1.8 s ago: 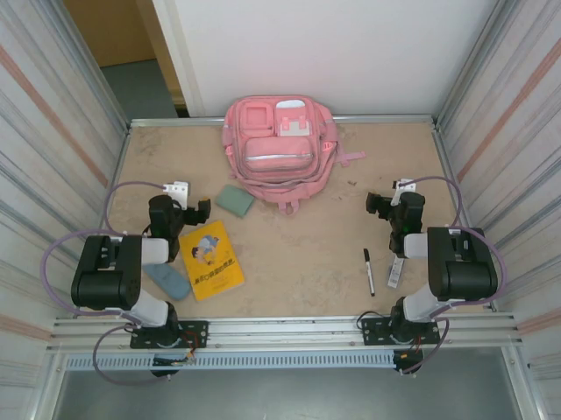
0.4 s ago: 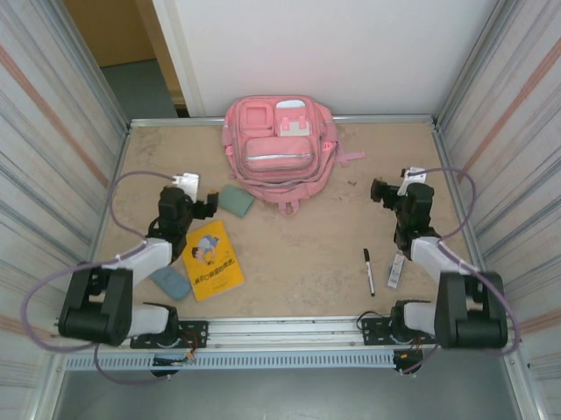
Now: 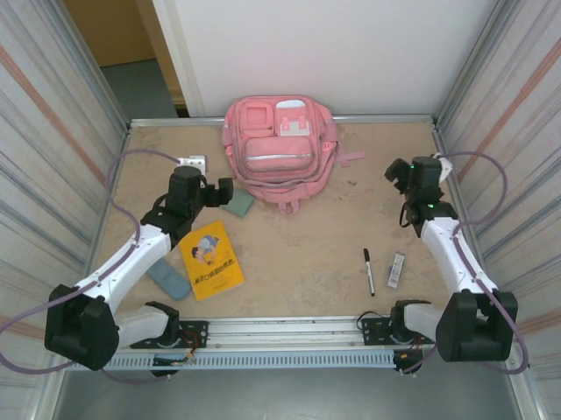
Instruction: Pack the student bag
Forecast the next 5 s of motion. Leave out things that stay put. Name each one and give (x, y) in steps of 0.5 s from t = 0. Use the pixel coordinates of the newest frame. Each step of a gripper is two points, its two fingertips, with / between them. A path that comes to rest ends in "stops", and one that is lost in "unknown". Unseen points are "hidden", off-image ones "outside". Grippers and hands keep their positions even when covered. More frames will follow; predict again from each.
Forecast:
pink backpack: (280, 150) (280, 150) (280, 150) (280, 150) (280, 150) (280, 150) (280, 150) (276, 165) (273, 180) (276, 182) (278, 184)
green wallet: (235, 200) (235, 200) (235, 201) (228, 202) (197, 212) (168, 224) hidden hidden hidden hidden hidden
robot's left gripper: (191, 181)/(223, 179) (203, 220)/(233, 217) (216, 204)/(242, 199) (214, 196)/(233, 190) (157, 214)/(173, 206) (182, 202)/(209, 193) (268, 179)/(296, 185) (274, 190)/(294, 195) (272, 204)/(295, 219) (296, 205)/(308, 218) (296, 209)/(296, 209)
robot's right gripper: (398, 166)/(423, 186) (291, 199)/(316, 198) (293, 208)/(316, 208) (314, 202)/(340, 202) (309, 216)/(334, 216) (317, 181)/(336, 191) (348, 186)/(368, 197) (359, 195)/(383, 207) (355, 198)/(379, 209) (355, 204)/(379, 215) (351, 205)/(373, 215)

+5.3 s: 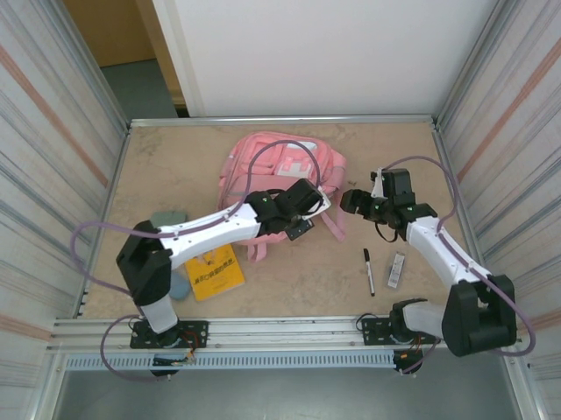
pink backpack: (280, 186) (280, 185) (281, 186) (287, 185) (301, 181) (307, 185) (316, 189) (329, 193) (343, 201) stops
white marker with black cap: (369, 272) (369, 272) (369, 272) (369, 272) (369, 272) (369, 272) (369, 273) (370, 275) (374, 285) stops
robot's left gripper: (299, 212)/(299, 212) (296, 214)/(296, 215) (294, 214)/(294, 214) (293, 213)/(293, 213) (302, 214)/(303, 216) (269, 197)/(292, 212) (245, 229)/(265, 227) (268, 226)/(271, 225) (276, 225)/(286, 224) (302, 241)/(314, 245) (285, 240)/(295, 243)
robot's right gripper: (344, 200)/(362, 207) (328, 202)/(343, 203) (328, 200)/(335, 198) (331, 195)/(331, 195) (324, 214)/(324, 214) (322, 235)/(322, 235) (315, 243)/(315, 243) (306, 248)/(306, 248) (292, 247)/(301, 248) (327, 227)/(340, 229) (313, 249)/(327, 244)

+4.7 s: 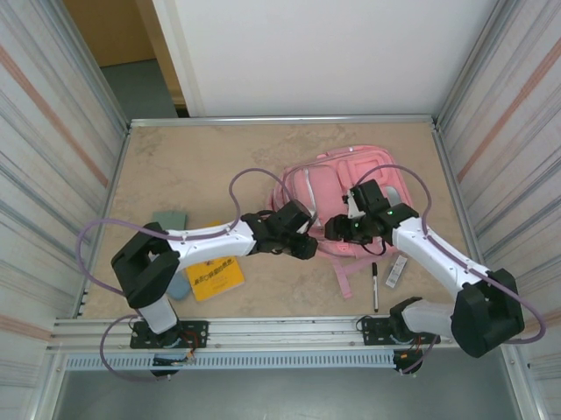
robot's left gripper: (302, 243)/(312, 246) (263, 239)/(273, 240) (260, 242)/(272, 243) (266, 238)/(281, 241) (296, 217)/(307, 226) (313, 237)/(320, 245) (311, 238)/(319, 245) (317, 241)/(318, 242) (290, 224)/(291, 224) (299, 232)/(299, 232) (279, 215)/(279, 215)
robot's right gripper: (327, 233)/(341, 235) (306, 240)/(318, 231) (305, 242)/(316, 232) (312, 232)/(312, 232) (320, 217)/(320, 217) (317, 221)/(317, 221) (317, 223)/(317, 223) (316, 225)/(316, 225) (316, 224)/(316, 224) (306, 231)/(317, 222) (316, 227)/(316, 227)

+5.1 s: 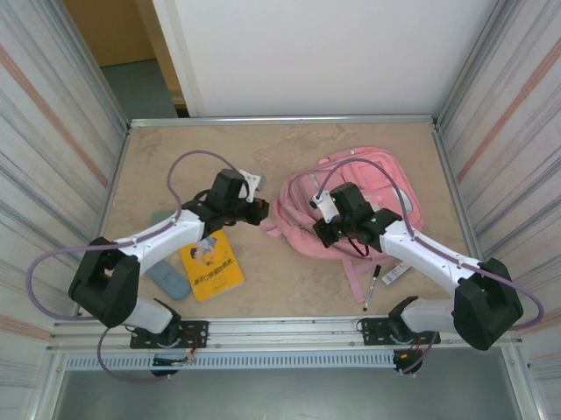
pink backpack: (349, 205) (348, 206) (347, 207) (345, 207) (340, 208) (338, 204) stops
robot's left gripper: (268, 208)/(269, 208) (285, 226)/(293, 230) (282, 229)/(291, 233) (285, 229)/(287, 230) (267, 218)/(267, 218) (268, 219)/(280, 225) (273, 228)/(281, 231) (277, 227)/(277, 227) (263, 222)/(267, 223) (272, 233)/(280, 235) (273, 229)/(278, 230)
robot's right gripper: (315, 227)/(315, 227) (309, 225)/(309, 225) (308, 226)/(308, 226) (306, 226)/(306, 226) (303, 226)/(303, 226) (301, 224)/(301, 224) (301, 225)/(301, 225) stops

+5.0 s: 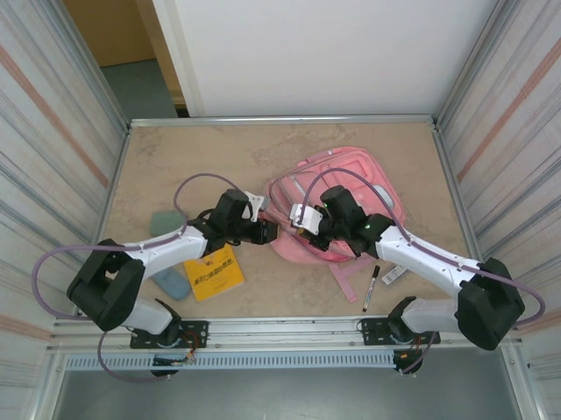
pink backpack: (335, 206) (335, 207) (335, 207) (333, 205) (326, 200) (302, 191) (277, 183) (274, 182) (276, 183) (280, 181) (282, 182)
robot's left gripper: (273, 229)/(278, 230) (280, 230)/(283, 230) (284, 234)/(285, 234) (267, 226)/(267, 226) (257, 218)/(257, 218) (274, 232)/(274, 232) (278, 233)/(278, 233) (278, 232)/(278, 232) (251, 224)/(251, 224) (273, 228)/(273, 228) (253, 220)/(253, 220)
robot's right gripper: (298, 228)/(298, 228) (299, 231)/(299, 231) (300, 231)/(300, 231) (300, 227)/(300, 227) (298, 218)/(298, 218) (310, 209)/(315, 192) (291, 231)/(292, 211) (285, 229)/(285, 227) (304, 223)/(305, 218) (288, 240)/(289, 222) (291, 225)/(291, 224)

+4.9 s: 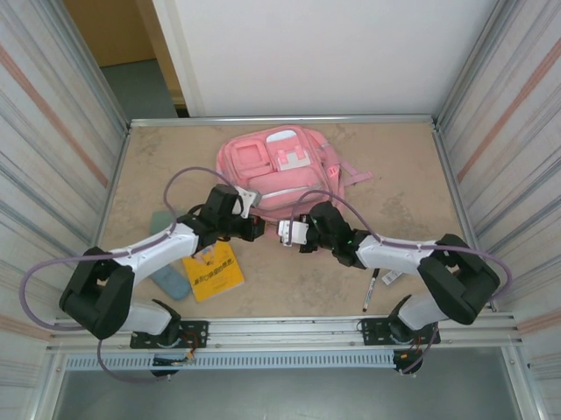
pink backpack: (280, 181) (290, 185) (295, 188) (295, 190) (295, 190) (295, 190) (292, 187) (289, 185) (287, 182) (286, 183) (293, 182)
robot's left gripper: (264, 224)/(264, 224) (229, 203)/(230, 203) (235, 193)/(248, 194) (229, 223)/(246, 224) (191, 255)/(206, 247) (220, 237)/(237, 234) (225, 240)/(242, 238) (221, 243)/(239, 242) (221, 245)/(239, 243) (212, 252)/(230, 247) (215, 260)/(232, 254)
robot's right gripper: (288, 227)/(289, 226) (299, 227)/(299, 226) (300, 227)/(321, 204) (313, 227)/(336, 217) (264, 245)/(286, 233) (322, 211)/(340, 225) (317, 202)/(331, 214) (322, 197)/(332, 207) (317, 192)/(317, 192) (313, 160)/(313, 160) (325, 184)/(325, 184)

